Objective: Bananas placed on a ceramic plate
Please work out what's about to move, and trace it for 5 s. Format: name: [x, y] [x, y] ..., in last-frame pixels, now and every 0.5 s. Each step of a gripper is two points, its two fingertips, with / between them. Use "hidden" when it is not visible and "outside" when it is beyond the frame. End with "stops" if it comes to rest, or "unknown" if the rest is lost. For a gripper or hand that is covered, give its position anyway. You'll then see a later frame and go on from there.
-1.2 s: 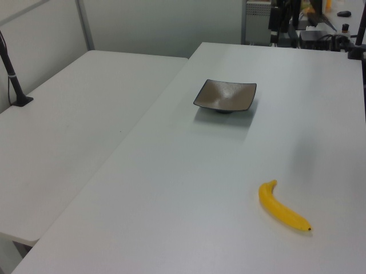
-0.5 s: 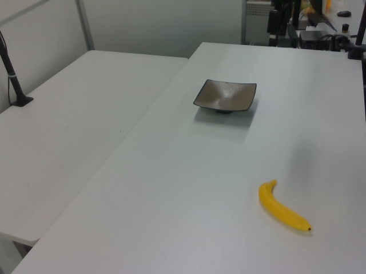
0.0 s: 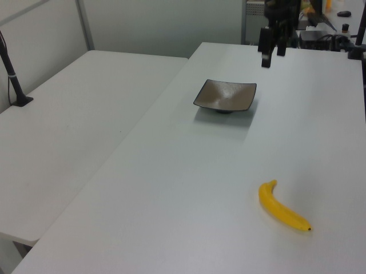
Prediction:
yellow banana: [281, 209] [281, 209] [281, 209] [281, 209] [281, 209] [281, 209] [281, 209] [281, 208] [281, 207] [271, 189] [258, 141]
gripper: [279, 56]/[266, 67] [285, 97]/[262, 107] [287, 144]/[262, 156] [294, 174]/[269, 187] [290, 190]/[266, 204] [288, 198]/[264, 212] [286, 202]/[265, 214] [280, 208]/[270, 214] [278, 207]/[270, 212] [269, 190]/[260, 195] [254, 141]/[246, 145]

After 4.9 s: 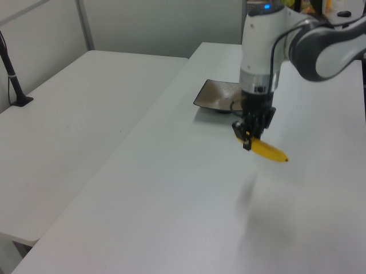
yellow banana: [259, 144] [254, 109] [250, 68] [247, 56] [235, 68] [226, 81] [225, 87] [223, 93] [220, 97] [227, 96] [228, 96]
gripper: [255, 146]/[248, 151] [251, 109]/[245, 113] [246, 69]/[243, 73] [244, 58]/[241, 62] [231, 71]/[227, 74] [224, 82]/[220, 85] [222, 89]/[219, 92] [222, 92]/[217, 95] [224, 86]/[214, 92] [245, 59]/[234, 65] [288, 24]/[278, 31]

